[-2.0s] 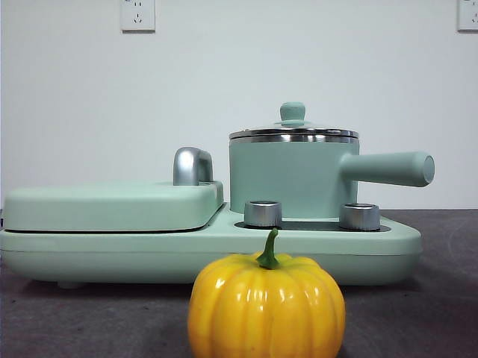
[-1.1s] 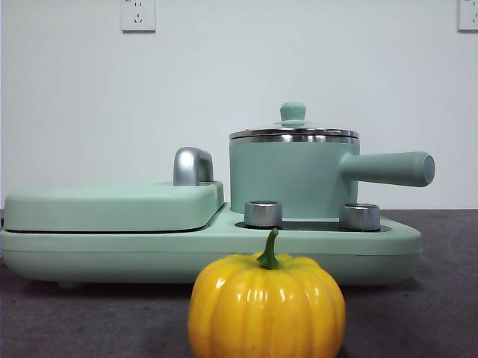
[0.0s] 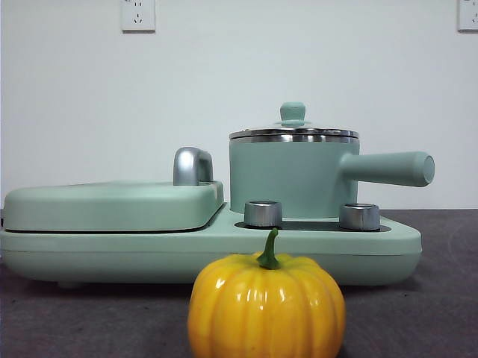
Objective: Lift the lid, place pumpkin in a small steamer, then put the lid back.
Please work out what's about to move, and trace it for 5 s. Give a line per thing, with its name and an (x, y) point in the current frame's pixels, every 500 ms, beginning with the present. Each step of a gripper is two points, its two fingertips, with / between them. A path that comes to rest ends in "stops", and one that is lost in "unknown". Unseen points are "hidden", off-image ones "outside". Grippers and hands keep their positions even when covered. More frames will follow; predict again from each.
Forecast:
glass lid with green knob: (294, 128) (294, 128) (294, 128) (294, 128) (294, 128) (294, 128) (294, 127) (294, 127) (260, 50) (189, 29) (134, 30)
left gripper: outside (116, 19)/(144, 0) (181, 33)/(231, 2) (236, 69)/(295, 41) (266, 112)/(325, 98) (274, 122)/(324, 114) (283, 122)/(312, 117) (286, 122)/(308, 118) (249, 36)/(275, 32) (182, 10)/(206, 6) (131, 13)/(153, 10)
right gripper: outside outside outside outside outside outside outside outside outside (412, 58)/(477, 119) (271, 113)/(356, 169)

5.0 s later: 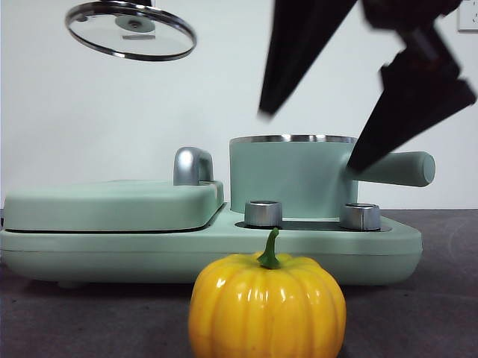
glass lid with green knob: (131, 30) (123, 31) (122, 31) (122, 31) (120, 31) (117, 32) (114, 32) (121, 31) stops
yellow toy pumpkin: (267, 307) (267, 307) (267, 307) (268, 307) (261, 243) (245, 130) (272, 65) (297, 116) (297, 157) hidden hidden
left gripper: (129, 13)/(151, 10) (121, 16)/(143, 13) (120, 16)/(142, 13) (119, 16)/(142, 13) (117, 16)/(140, 13) (114, 17)/(136, 14) (111, 17)/(134, 14) (117, 14)/(140, 11) stops
right gripper: (265, 115)/(351, 172) (224, 223)/(330, 234) (202, 303)/(317, 281) (209, 347)/(315, 313) (211, 286)/(308, 260) (197, 159)/(291, 152) (236, 81)/(301, 98) (266, 134)/(319, 136) (268, 182)/(322, 180) (264, 194)/(320, 190) (260, 193)/(321, 189)

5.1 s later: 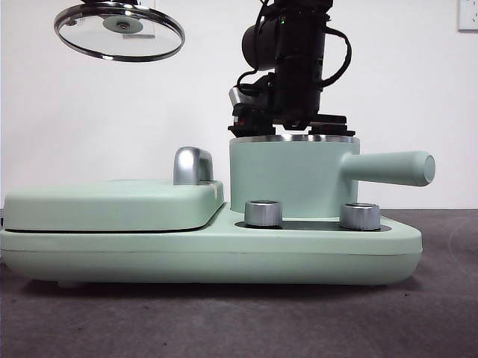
glass lid with green knob: (119, 31) (124, 30) (154, 22) (228, 20) (282, 67) (297, 116) (295, 124) stops
left gripper: (116, 14)/(138, 11) (119, 13)/(142, 10) (122, 13)/(145, 10) outside (269, 53)/(295, 47) (287, 108)/(310, 103) (287, 120)/(309, 116) (286, 122)/(308, 118) (280, 116)/(311, 108) (226, 72)/(282, 56) (136, 2)/(190, 0)
right gripper: (258, 193)/(321, 189) (302, 97)/(366, 105) (341, 26)/(404, 44) outside outside outside outside outside outside outside outside

